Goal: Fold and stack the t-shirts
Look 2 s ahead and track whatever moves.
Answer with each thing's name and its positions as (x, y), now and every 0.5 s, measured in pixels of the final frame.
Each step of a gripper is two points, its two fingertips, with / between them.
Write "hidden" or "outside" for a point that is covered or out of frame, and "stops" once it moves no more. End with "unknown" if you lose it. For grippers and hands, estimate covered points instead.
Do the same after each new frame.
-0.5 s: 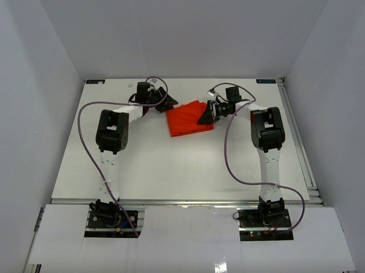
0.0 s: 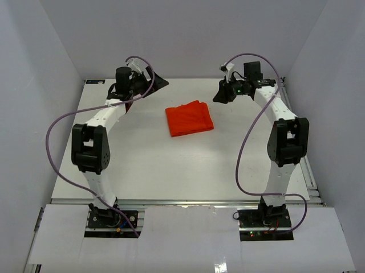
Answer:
robot's left gripper: (157, 89)/(168, 83) (144, 101)/(157, 96) (139, 109)/(152, 107) (136, 112)/(149, 112) unknown
robot's right gripper: (212, 100)/(215, 98) (221, 103)/(232, 90) (235, 106)/(252, 95) (241, 112)/(260, 104) unknown

